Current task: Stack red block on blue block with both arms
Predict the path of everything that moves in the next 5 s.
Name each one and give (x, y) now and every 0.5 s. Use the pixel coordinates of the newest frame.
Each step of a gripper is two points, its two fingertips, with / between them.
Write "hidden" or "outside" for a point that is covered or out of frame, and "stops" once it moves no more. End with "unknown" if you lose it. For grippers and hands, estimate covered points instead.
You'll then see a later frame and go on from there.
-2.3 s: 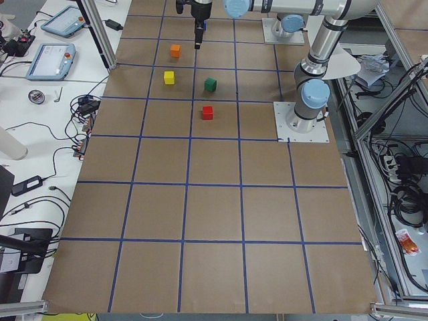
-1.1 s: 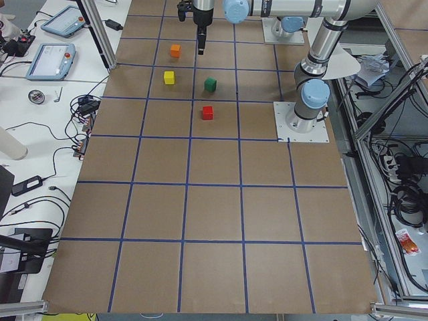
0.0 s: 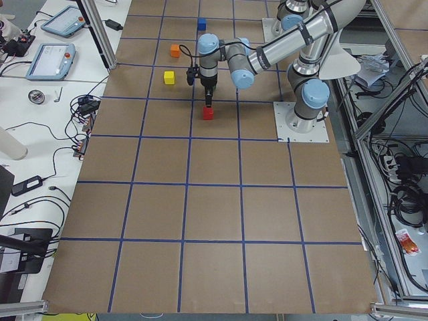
red block: (208, 113) (208, 113) (206, 110) (202, 103) (193, 74) (188, 58) (190, 60) stops
robot's left gripper: (209, 108)/(210, 95) (211, 117)/(212, 104) (210, 120)/(210, 110) (205, 111)/(205, 103) (193, 80)/(194, 72) (190, 57)/(190, 50) (192, 63)/(193, 56) (194, 66)/(195, 60) (185, 57)/(188, 46) (181, 44)/(184, 33) (188, 43)/(190, 30)
robot's right gripper: outside outside outside outside outside outside outside outside outside outside (199, 10)/(201, 2)

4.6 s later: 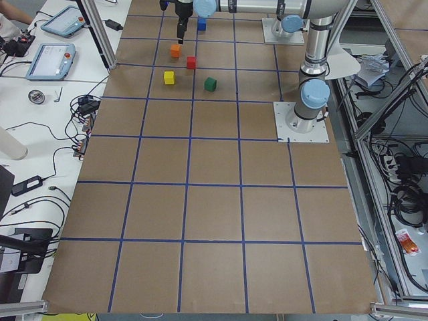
red block: (191, 63) (191, 63) (191, 63) (191, 63) (191, 63) (191, 63) (190, 63) (189, 50) (187, 31) hidden hidden
robot's left gripper: (181, 44)/(185, 32) (189, 44)/(191, 31) (190, 47)/(192, 34) stops
robot's right gripper: outside (197, 13)/(200, 5) (190, 38)/(192, 29) (191, 53)/(192, 45) (193, 60)/(195, 52) (195, 65)/(197, 57) (194, 67)/(195, 61) (189, 62)/(190, 57) (190, 35)/(192, 30) (195, 11)/(197, 7) (200, 7)/(201, 2)

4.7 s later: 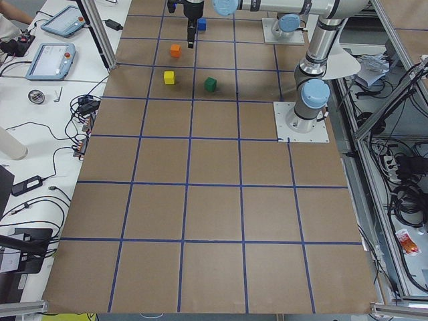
robot's right gripper: (198, 8)/(199, 3) (201, 8)/(201, 3) (201, 13)/(200, 9) (201, 16)/(200, 12) (202, 18)/(202, 13) (203, 18)/(202, 13) (204, 19)/(203, 14) (204, 19)/(204, 14) (205, 20)/(205, 15) (205, 20)/(204, 13) (204, 16)/(203, 8)

